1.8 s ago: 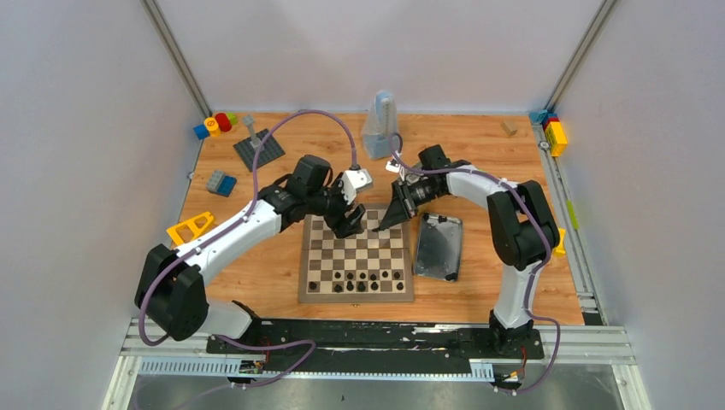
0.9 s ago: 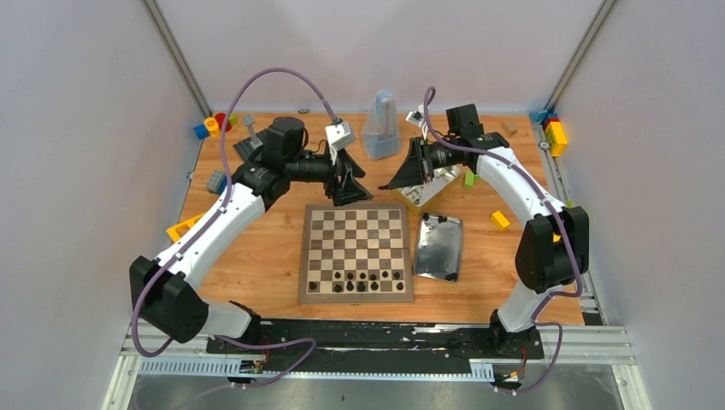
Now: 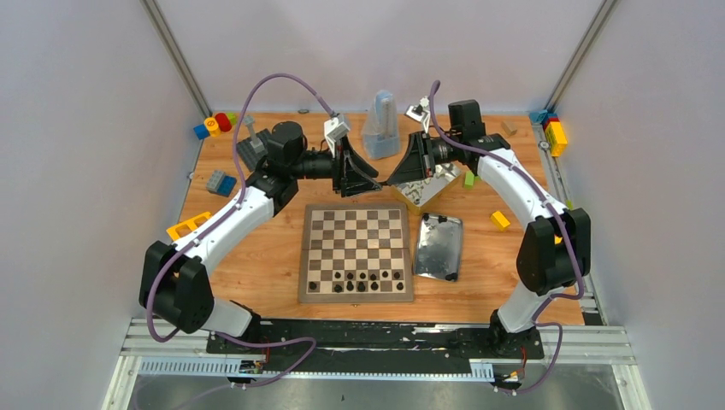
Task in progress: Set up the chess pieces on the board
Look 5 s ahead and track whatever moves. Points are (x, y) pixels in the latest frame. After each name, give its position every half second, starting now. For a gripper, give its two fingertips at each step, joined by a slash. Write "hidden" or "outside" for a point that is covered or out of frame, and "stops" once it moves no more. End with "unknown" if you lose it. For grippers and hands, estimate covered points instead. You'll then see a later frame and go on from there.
black chess piece: (383, 183) (384, 186) (384, 187) (384, 188) (385, 188) (384, 192) (359, 225) (340, 254) hidden (387, 281) (387, 283)
robot's left gripper: (378, 174)/(382, 186) (380, 179)/(382, 189) (382, 187)/(384, 195) (383, 185)/(384, 192) (385, 188)/(386, 190) (384, 192)/(384, 192) (362, 220)/(362, 220) (335, 253)/(335, 254) (373, 267)/(373, 268) (386, 281)/(386, 282) (386, 285)/(385, 286)
robot's right gripper: (388, 180)/(388, 180) (388, 182)/(388, 182) (388, 183)/(388, 183) (388, 185)/(387, 185) (387, 185)/(386, 185) (386, 187)/(386, 187) (403, 178)/(404, 177) (436, 193)/(438, 190) (458, 188)/(461, 186) stops

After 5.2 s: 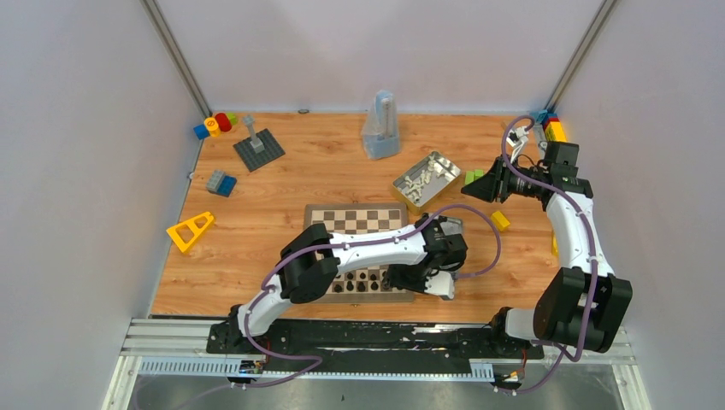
robot's left gripper: (386, 285)/(385, 286) (386, 285)/(385, 285) (385, 283)/(385, 286) (388, 285)/(388, 288) (388, 284)/(387, 287) (387, 283)/(386, 289) (391, 278)/(389, 287) (388, 265)/(385, 279) (369, 240)/(370, 256) (356, 225)/(360, 240) (353, 223)/(357, 238)
robot's right gripper: (462, 189)/(465, 187) (462, 189)/(465, 187) (461, 190)/(464, 188) (461, 190)/(464, 188) (461, 190)/(464, 188) (461, 190)/(464, 188) (461, 190)/(464, 189) (463, 197)/(467, 196) (450, 244)/(454, 241) (453, 274)/(456, 267) (450, 276)/(454, 268)

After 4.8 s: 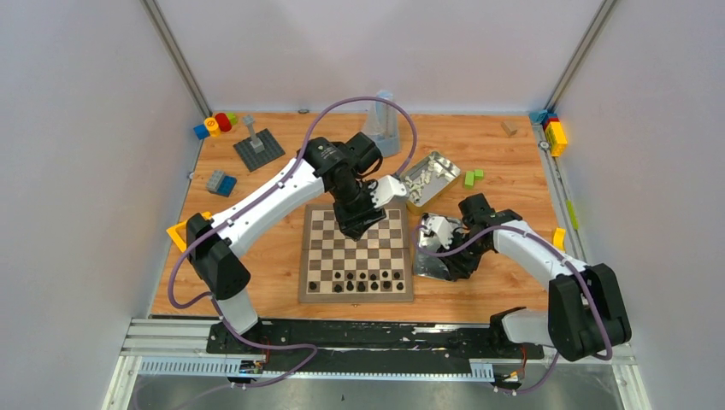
robot's left gripper: (355, 224)/(358, 239) (352, 222)/(357, 237) (349, 221)/(353, 237) (345, 219)/(350, 234) (341, 216)/(346, 232) (338, 216)/(343, 232) (336, 216)/(342, 231) (334, 218)/(339, 233) (332, 203)/(343, 224) (345, 195)/(358, 213) (345, 197)/(358, 215)
robot's right gripper: (451, 277)/(454, 269) (448, 275)/(451, 268) (450, 277)/(453, 270) (444, 279)/(446, 270) (434, 275)/(436, 267) (433, 274)/(435, 267) (437, 275)/(439, 267) (436, 273)/(438, 268) (433, 266)/(434, 263) (429, 264)/(432, 257) (431, 272)/(434, 263)

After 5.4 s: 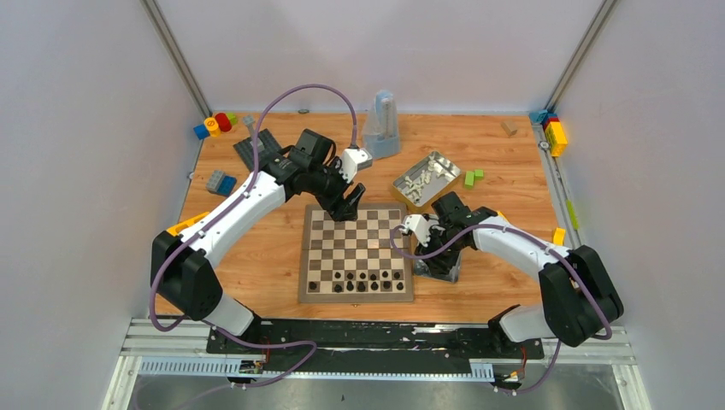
black chess piece: (439, 272) (439, 271) hidden hidden hidden (376, 243) stops
robot's left gripper: (343, 199)/(357, 218) (343, 199)/(356, 217) (340, 197)/(354, 215) (331, 191)/(346, 203) (313, 197)/(329, 205) (310, 199)/(326, 210) (348, 214)/(350, 237) (374, 230)/(368, 251) (377, 233)/(371, 251) (375, 237)/(371, 251) (374, 242)/(372, 249)
robot's right gripper: (432, 273)/(435, 264) (432, 271)/(435, 265) (433, 268)/(434, 264) (408, 240)/(409, 236) (376, 247)/(377, 243) (375, 241)/(378, 230) (407, 216)/(414, 208) (415, 214)/(421, 207) stops

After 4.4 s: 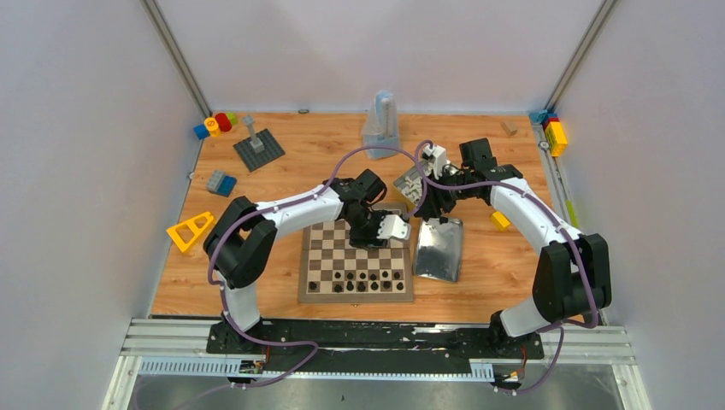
black chess piece: (375, 245) (374, 244) (373, 244) hidden hidden hidden hidden hidden hidden (340, 256) hidden
robot's left gripper: (375, 236)/(371, 251) (374, 241)/(372, 249) (372, 242)/(371, 246) (373, 217)/(374, 221) (373, 216)/(374, 220) (374, 216)/(375, 221) (374, 216)/(375, 220) (371, 209)/(376, 228) (314, 180)/(328, 199) (253, 185)/(271, 189) (250, 189)/(269, 194)
robot's right gripper: (415, 213)/(420, 208) (415, 214)/(420, 209) (414, 214)/(419, 209) (398, 207)/(401, 204) (385, 212)/(387, 210) (380, 211)/(381, 211) (376, 215)/(376, 215) (376, 215)/(377, 214) (382, 206)/(382, 205) (337, 261)/(337, 259) (331, 287)/(330, 285)

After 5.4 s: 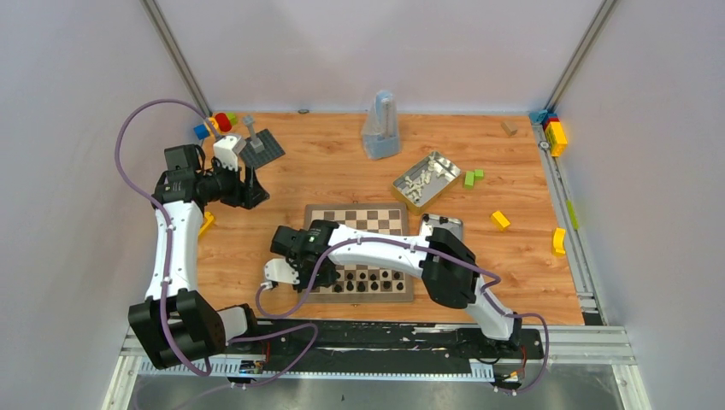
robot's right gripper: (329, 284)/(328, 281) (328, 283)/(328, 281) (328, 285)/(328, 283) (329, 288)/(328, 280) (329, 286)/(328, 282) (328, 288)/(327, 284) (323, 288)/(321, 274) (341, 238)/(344, 218) (404, 215)/(413, 205) (423, 214)/(432, 209) (423, 217)/(429, 213)

